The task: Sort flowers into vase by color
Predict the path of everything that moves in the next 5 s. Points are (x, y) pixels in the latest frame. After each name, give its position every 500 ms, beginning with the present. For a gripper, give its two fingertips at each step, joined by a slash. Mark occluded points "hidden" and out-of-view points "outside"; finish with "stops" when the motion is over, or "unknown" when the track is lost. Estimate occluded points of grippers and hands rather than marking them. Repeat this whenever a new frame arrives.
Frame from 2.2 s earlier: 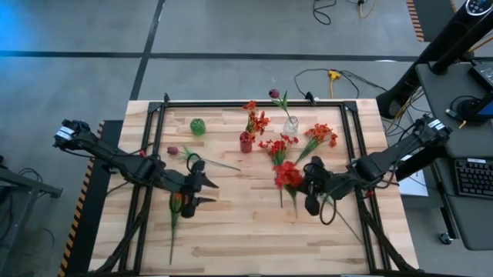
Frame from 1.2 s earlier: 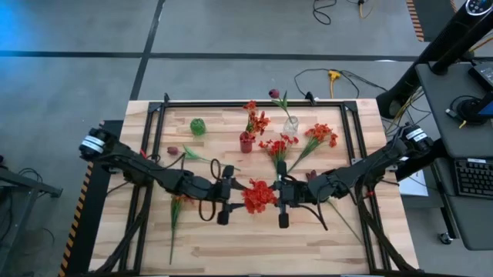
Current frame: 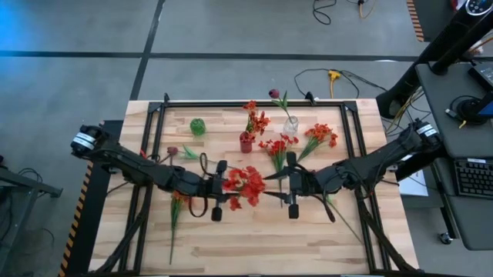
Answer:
red flower bunch: (243, 187) (224, 147) (204, 107) (194, 93) (183, 87) (186, 86) (187, 87) (188, 87) (189, 87) (196, 89) (198, 89)
robot's left gripper: (246, 193)/(246, 193) (221, 151)/(221, 152) (211, 120)/(211, 120) (203, 110)/(203, 110) (194, 102)/(194, 102) (195, 103)/(195, 103) (196, 103)/(196, 103) (196, 103)/(196, 103) (195, 103)/(197, 104) (193, 106)/(197, 109) (189, 112)/(194, 116)

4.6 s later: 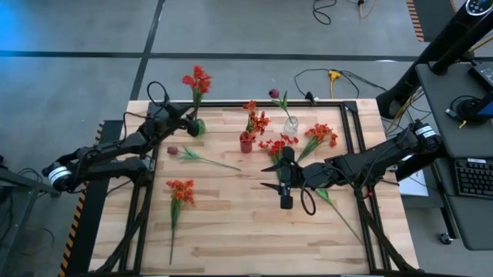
robot's left gripper: (192, 107)/(197, 110) (192, 114)/(197, 118) (201, 132)/(203, 139) (200, 134)/(201, 142) (197, 138)/(199, 145) stops
robot's right gripper: (261, 182)/(261, 172) (261, 182)/(262, 172) (270, 179)/(273, 171) (294, 164)/(302, 159) (294, 155)/(302, 152) (299, 154)/(307, 154) (306, 150)/(315, 152) stops

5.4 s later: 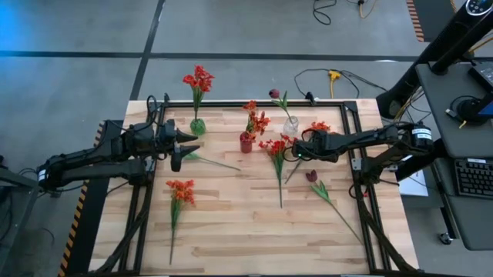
orange flower bunch: (312, 143) (312, 143) (313, 143) (315, 142) (314, 140) (313, 127) (310, 117) (295, 122) (277, 147) (275, 177) (281, 178)
robot's left gripper: (198, 139)/(199, 146) (198, 139)/(199, 146) (198, 139)/(199, 146) (198, 139)/(199, 146) (198, 139)/(199, 146) (198, 138)/(199, 146) (198, 139)/(199, 146) (198, 139)/(200, 146) (198, 138)/(200, 146) (202, 150)/(201, 158) (214, 158)/(213, 168)
robot's right gripper: (303, 147)/(315, 150) (303, 145)/(315, 148) (303, 147)/(314, 149) (307, 147)/(313, 148) (309, 147)/(312, 147) (309, 136)/(309, 136) (308, 123)/(308, 123) (298, 129)/(299, 129) (271, 166)/(271, 165) (271, 181)/(271, 180) (274, 176)/(274, 175)

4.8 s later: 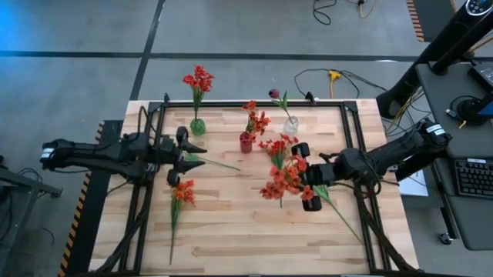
orange flower bunch: (287, 182) (268, 173) (240, 171) (235, 174) (235, 172) (240, 165) (245, 157) (240, 157) (245, 151) (248, 144) (245, 137)
robot's left gripper: (207, 153)/(206, 163) (224, 164)/(223, 174) (237, 169)/(236, 179) (243, 172)/(242, 182) (250, 178)/(250, 179) (245, 175)/(245, 175) (241, 169)/(241, 169) (244, 170)/(244, 170) (245, 170)/(245, 170) (235, 164)/(236, 173) (212, 137)/(215, 147)
robot's right gripper: (279, 180)/(279, 180) (257, 173)/(257, 173) (239, 175)/(239, 174) (236, 175)/(236, 174) (235, 175)/(235, 174) (236, 174)/(235, 166) (238, 173)/(238, 160) (233, 170)/(233, 160) (232, 164)/(232, 164) (243, 151)/(244, 151) (246, 144)/(246, 144)

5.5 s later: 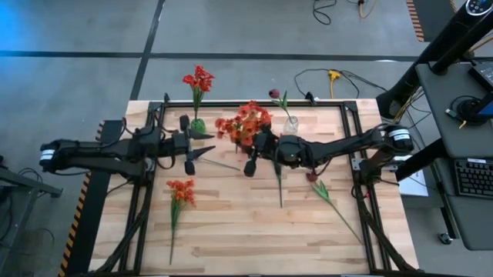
orange flower bunch: (241, 129) (239, 124) (238, 119) (236, 115) (237, 115) (237, 114) (233, 117) (233, 117) (232, 121) (235, 134) (235, 140)
robot's left gripper: (214, 137)/(215, 145) (201, 128)/(203, 135) (193, 126)/(195, 134) (193, 127)/(195, 134) (194, 127)/(195, 134) (194, 127)/(195, 134) (194, 127)/(195, 134) (195, 127)/(197, 135) (199, 129)/(201, 136) (202, 130)/(204, 137) (214, 134)/(216, 141)
robot's right gripper: (233, 140)/(233, 140) (232, 130)/(232, 130) (236, 123)/(236, 123) (237, 122)/(237, 122) (237, 122)/(237, 122) (236, 123)/(236, 123) (235, 124)/(235, 124) (235, 124)/(235, 124) (234, 127)/(237, 123) (234, 132)/(239, 124) (234, 136)/(239, 128)

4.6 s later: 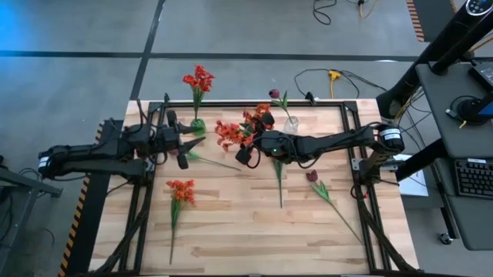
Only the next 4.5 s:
robot's left gripper: (204, 130)/(205, 137) (218, 137)/(219, 144) (228, 135)/(229, 145) (237, 131)/(239, 144) (239, 135)/(239, 137) stops
robot's right gripper: (234, 133)/(239, 125) (234, 137)/(239, 128) (235, 137)/(240, 128) (235, 137)/(239, 128) (234, 138)/(239, 130) (233, 142)/(239, 131) (233, 145)/(239, 133) (234, 145)/(240, 132) (234, 150)/(240, 135) (235, 151)/(241, 136)

